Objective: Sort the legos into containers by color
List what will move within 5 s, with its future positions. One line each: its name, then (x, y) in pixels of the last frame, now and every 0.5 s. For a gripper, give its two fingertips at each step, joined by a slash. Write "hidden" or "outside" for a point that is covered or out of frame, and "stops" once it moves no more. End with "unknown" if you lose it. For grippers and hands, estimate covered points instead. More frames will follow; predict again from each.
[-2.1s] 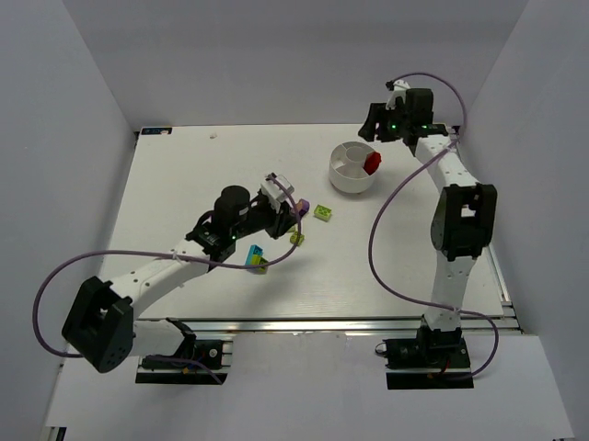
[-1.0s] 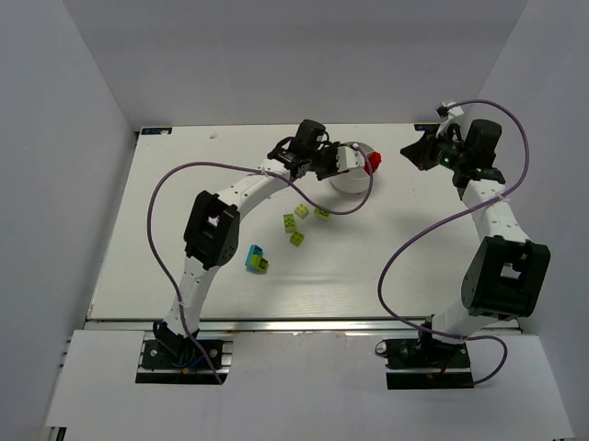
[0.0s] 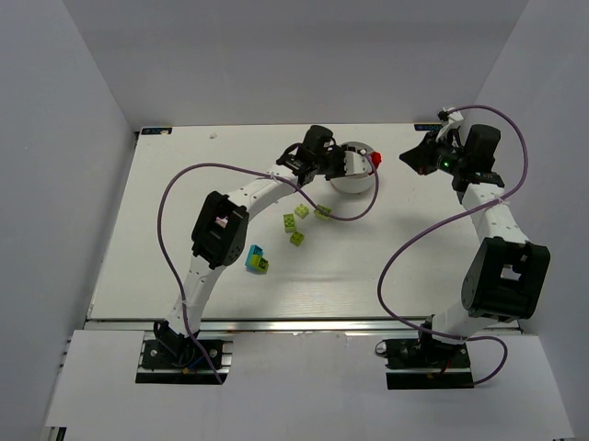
lime green lego brick: (260, 263) (260, 263) (260, 263) (260, 263) (260, 263) (260, 263) (260, 263) hidden hidden (268, 253) (268, 253)
robot's left gripper: (350, 161)/(351, 168) (351, 159)/(351, 169) (347, 161)/(348, 174) (337, 139)/(342, 152) (249, 167)/(274, 168) (215, 236)/(237, 224) (202, 257)/(222, 240) (200, 260)/(218, 242) (207, 262)/(224, 245) (242, 244)/(256, 232) (257, 238)/(268, 230)
robot's right gripper: (401, 155)/(401, 155) (400, 156)/(401, 155) (400, 155)/(401, 154) (387, 164)/(399, 156) (329, 237)/(325, 210) (278, 275)/(278, 247) (262, 271)/(267, 248) (252, 270)/(256, 252) (255, 269)/(257, 259) (265, 261)/(265, 249) (267, 259)/(267, 247)

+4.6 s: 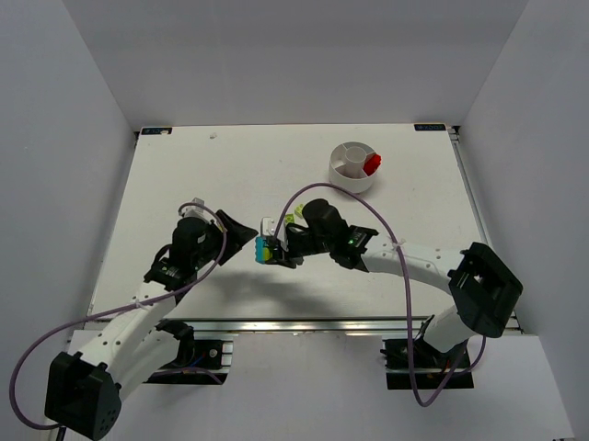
lime green lego brick: (268, 253) (269, 253) (272, 254) (278, 246) (324, 159) hidden (333, 139) (347, 141) (349, 148) (337, 143) (335, 144)
robot's left gripper: (242, 244)/(256, 232) (257, 238)/(268, 230) (267, 244)/(273, 240) (260, 243)/(266, 241) (258, 242)/(263, 239) (258, 243)/(263, 240) (260, 239)/(266, 236) stops
robot's right gripper: (265, 261)/(265, 249) (267, 259)/(267, 247) (270, 261)/(270, 249) (275, 254)/(276, 242) (322, 153)/(329, 146) (326, 135)/(335, 131) (329, 142)/(337, 137) (348, 141)/(355, 134) (346, 152)/(353, 146) (331, 145)/(337, 140) (331, 149)/(337, 143)

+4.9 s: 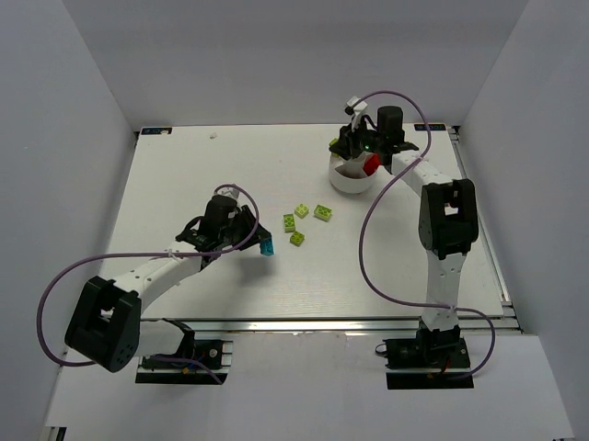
cyan lego brick: (266, 246) (266, 246) (266, 247) (273, 237) (297, 206) (337, 180) (342, 186) (342, 175) hidden hidden hidden
lime green lego brick: (335, 144) (336, 148) (337, 159) (338, 162) (338, 162) hidden hidden hidden hidden hidden hidden
robot's left gripper: (264, 237)/(270, 235) (264, 237)/(270, 235) (264, 238)/(270, 235) (266, 233)/(271, 230) (293, 197)/(299, 195) (342, 170)/(348, 169) (343, 175)/(349, 174) (342, 162)/(348, 161) (342, 159)/(349, 158) (343, 155)/(349, 153) (320, 151)/(337, 145)
robot's right gripper: (331, 148)/(337, 142) (333, 148)/(339, 141) (331, 149)/(341, 140) (329, 147)/(343, 131) (346, 140)/(359, 121) (392, 157)/(392, 157) (381, 171)/(388, 166) (344, 188)/(357, 182) (337, 174)/(350, 172) (335, 172)/(342, 171) (342, 157)/(349, 154)

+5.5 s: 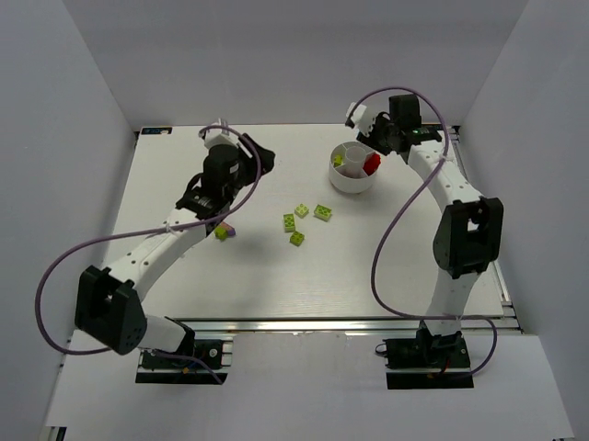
robot's left gripper: (255, 163)/(272, 153) (241, 194)/(258, 185) (239, 198)/(256, 189) (239, 198)/(256, 189) (239, 198)/(256, 189) (239, 200)/(256, 190) (239, 200)/(256, 190) (239, 200)/(256, 190) (236, 203)/(254, 193) (212, 222)/(234, 206) (207, 223)/(234, 220)
robot's right gripper: (375, 144)/(379, 134) (383, 130)/(385, 120) (381, 144)/(381, 134) (380, 148)/(380, 138) (378, 148)/(377, 137) (374, 147)/(373, 137) (373, 150)/(371, 133) (373, 147)/(371, 127) (389, 128)/(393, 102) (353, 155)/(356, 148) (333, 204)/(336, 183)

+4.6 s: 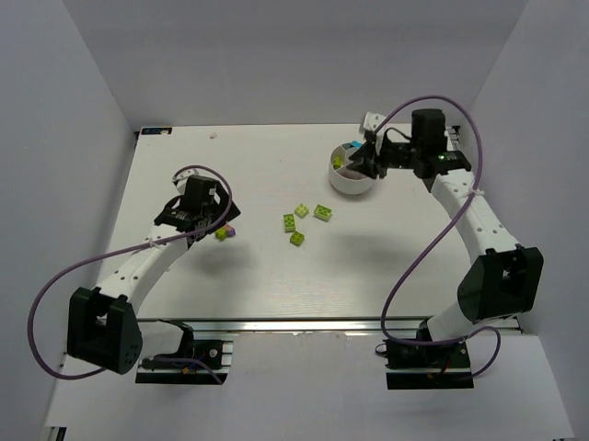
purple and pink lego piece: (226, 229) (226, 229) hidden hidden hidden hidden hidden hidden (255, 211) (277, 208) (295, 211)
robot's left gripper: (211, 226)/(234, 212) (206, 222)/(233, 221) (214, 233)/(234, 239) (215, 226)/(234, 233) (212, 223)/(231, 233) (219, 225)/(237, 236) (224, 228)/(243, 239) (224, 231)/(237, 237) (234, 224)/(243, 227) (285, 218)/(292, 223) (288, 216)/(296, 220)
robot's right gripper: (346, 167)/(348, 159) (333, 204)/(336, 183) (332, 204)/(336, 183) (333, 204)/(337, 182) (333, 204)/(337, 182) (333, 204)/(337, 182) (333, 204)/(337, 182) (333, 204)/(337, 182) (324, 207)/(329, 192) (292, 202)/(304, 201) (288, 206)/(303, 208)

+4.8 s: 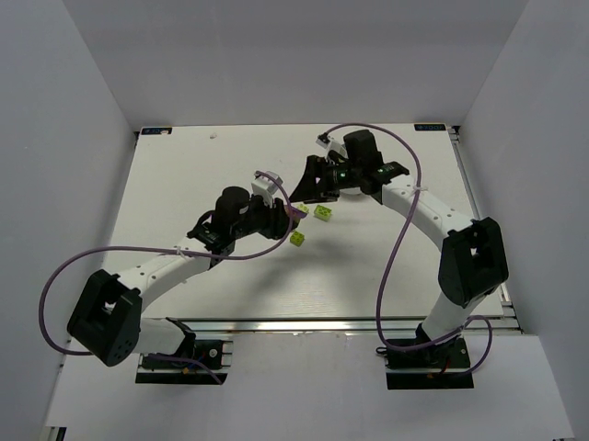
purple and pink lego piece: (296, 212) (294, 210) (293, 208) (311, 180) (338, 173) (352, 170) stops
lime green lego brick: hidden hidden hidden hidden (283, 226) (283, 226) (283, 226) (283, 225) (295, 212) (325, 178) (332, 160)
robot's left gripper: (289, 218)/(297, 223) (287, 214)/(295, 217) (287, 214)/(295, 217) (281, 228)/(289, 231) (277, 224)/(285, 228) (276, 225)/(284, 228) (276, 225)/(284, 228) (276, 225)/(284, 228) (294, 205)/(302, 208) (326, 169)/(333, 176) (325, 154)/(330, 161)
robot's right gripper: (288, 200)/(302, 201) (289, 206)/(303, 207) (291, 206)/(298, 207) (314, 177)/(321, 178) (350, 174)/(358, 175) (353, 167)/(361, 168) (353, 171)/(361, 172) (353, 171)/(367, 173) (356, 167)/(366, 162) (363, 184)/(363, 184) (373, 180)/(374, 178)

